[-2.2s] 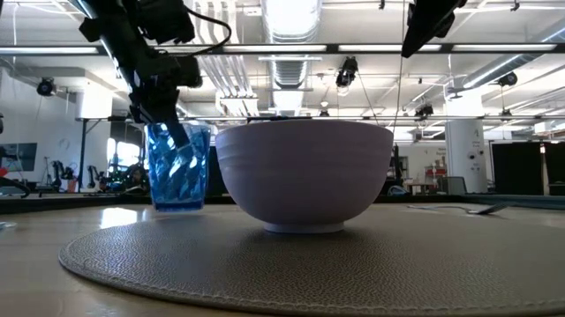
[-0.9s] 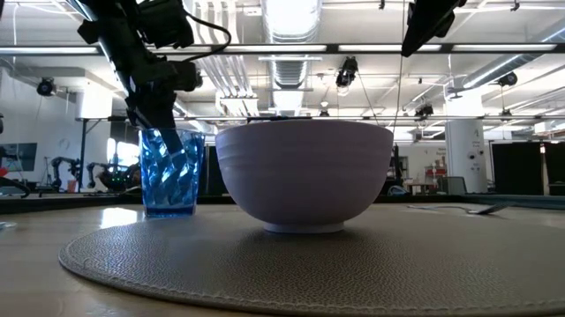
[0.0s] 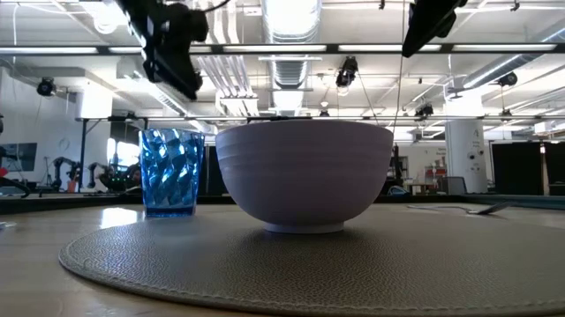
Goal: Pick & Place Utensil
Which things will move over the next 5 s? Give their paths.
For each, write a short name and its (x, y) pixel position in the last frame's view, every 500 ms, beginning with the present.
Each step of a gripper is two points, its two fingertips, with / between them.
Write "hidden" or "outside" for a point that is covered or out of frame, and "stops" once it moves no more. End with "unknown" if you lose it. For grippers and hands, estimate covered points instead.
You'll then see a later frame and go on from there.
metal fork: (460, 210) (460, 210) (460, 210) (460, 210) (460, 210) (460, 210) (460, 210) (459, 210) (457, 207) (449, 177) (422, 130)
robot's left gripper: (194, 95)/(197, 87) (203, 71)/(204, 61) (200, 50)/(195, 36) (189, 21)/(176, 0) (181, 30)/(164, 9) (176, 29)/(158, 7) (168, 53)/(149, 33) (165, 57)/(147, 38) (165, 58)/(146, 39) (179, 42)/(162, 20) (223, 25)/(218, 6)
robot's right gripper: (406, 51)/(405, 55) (442, 92)/(443, 95) (463, 133)/(471, 133) (447, 159)/(459, 158) (445, 178)/(459, 178) (443, 200)/(455, 198) (448, 214)/(460, 210) (454, 216)/(457, 215) (454, 213)/(454, 212) (440, 175)/(440, 175) (401, 128)/(401, 128)

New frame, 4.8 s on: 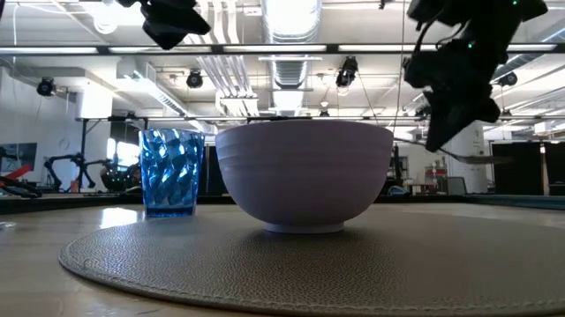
metal fork: (443, 151) (390, 99) (362, 66) (329, 54) (313, 60) (298, 66) (296, 63) (298, 60) (297, 59) (288, 41) (275, 38)
robot's left gripper: (207, 28)/(197, 6) (237, 20)/(236, 1) (260, 21)/(263, 3) (274, 22)/(280, 4) (281, 29)/(289, 13) (284, 36)/(292, 22) (290, 16)/(291, 16) (294, 8)/(294, 8) (294, 15)/(294, 15) (295, 11)/(296, 11) (283, 7)/(283, 7)
robot's right gripper: (426, 149)/(427, 149) (377, 94)/(377, 94) (348, 48)/(348, 49) (315, 40)/(315, 41) (300, 49)/(300, 49) (287, 57)/(287, 57) (293, 58)/(294, 58) (293, 59)/(296, 60) (314, 25)/(325, 30) outside/(356, 0) (351, 10)/(358, 15)

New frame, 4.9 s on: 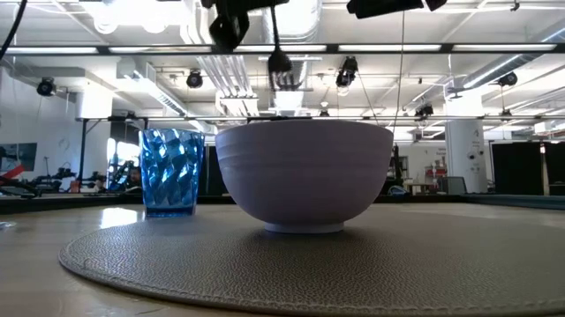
metal fork: (275, 33) (272, 54) (278, 74) (284, 94) (288, 108) (291, 121) (294, 133) (296, 142) (294, 148) (292, 155) hidden
robot's left gripper: outside (284, 15)/(284, 15) (295, 48)/(295, 48) (298, 65)/(298, 65) (312, 85)/(312, 85) (309, 100)/(309, 100) (308, 113)/(308, 113) (308, 122)/(308, 122) (302, 131)/(303, 130) (301, 134)/(302, 130) (297, 140)/(300, 132)

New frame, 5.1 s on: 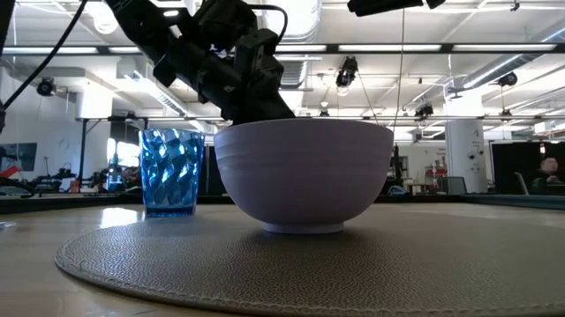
robot's left gripper: (297, 140)/(301, 131) (296, 137)/(300, 123) (297, 115)/(300, 101) (280, 72)/(281, 57) outside (242, 10)/outside (237, 17)/outside (236, 19)/(228, 1) stops
robot's right gripper: (351, 8)/(357, 13) (351, 8)/(357, 12) (351, 8)/(357, 12) (353, 2)/(357, 7) outside (501, 20)/(475, 42) outside/(544, 102) outside outside outside outside

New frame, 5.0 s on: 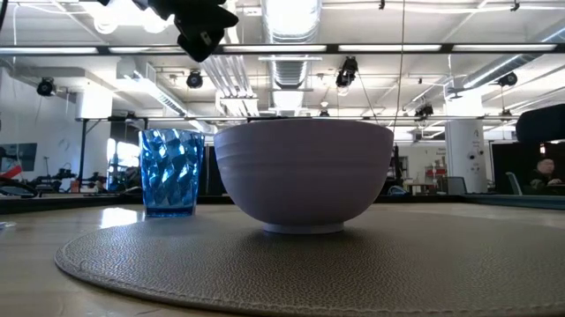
iridescent spoon: hidden hidden hidden (470, 18) (392, 38) (356, 47) (335, 56) (324, 58) (319, 57) stops
robot's left gripper: (233, 19)/(225, 1) (227, 34)/(220, 16) (229, 40)/(225, 19) (257, 9)/outside (261, 2)/outside (265, 22)/(267, 7) (267, 29)/(269, 13) (282, 61)/(288, 37) (298, 72)/(306, 50) (297, 67)/(299, 61) (296, 71)/(296, 70)
robot's right gripper: outside outside outside outside (389, 45)/(389, 45) (359, 54)/(359, 54) (337, 59)/(337, 59) (328, 60)/(328, 60) (324, 57)/(323, 57) stops

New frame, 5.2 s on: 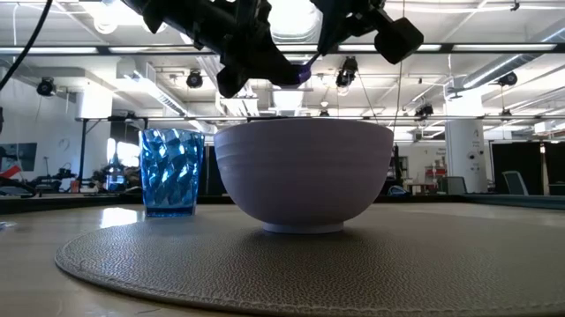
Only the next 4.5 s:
iridescent spoon: (317, 55) (318, 50) (315, 52) (313, 48) (303, 39) (284, 23) (270, 6) (264, 1) (257, 1) (258, 2)
robot's left gripper: (296, 71)/(296, 71) (297, 67)/(297, 67) (293, 74)/(293, 74) (293, 76)/(293, 76) (281, 62)/(281, 62) (264, 52)/(264, 52) (249, 22)/(249, 22) (256, 17)/(256, 17) (251, 3)/(251, 3) (246, 20)/(246, 20)
robot's right gripper: (323, 54)/(323, 53) (327, 59)/(317, 48) (330, 46)/(321, 32) (337, 31)/(328, 17) (345, 10)/outside outside outside (378, 11)/(379, 10) (384, 52)/(385, 52) (334, 6)/(339, 17)

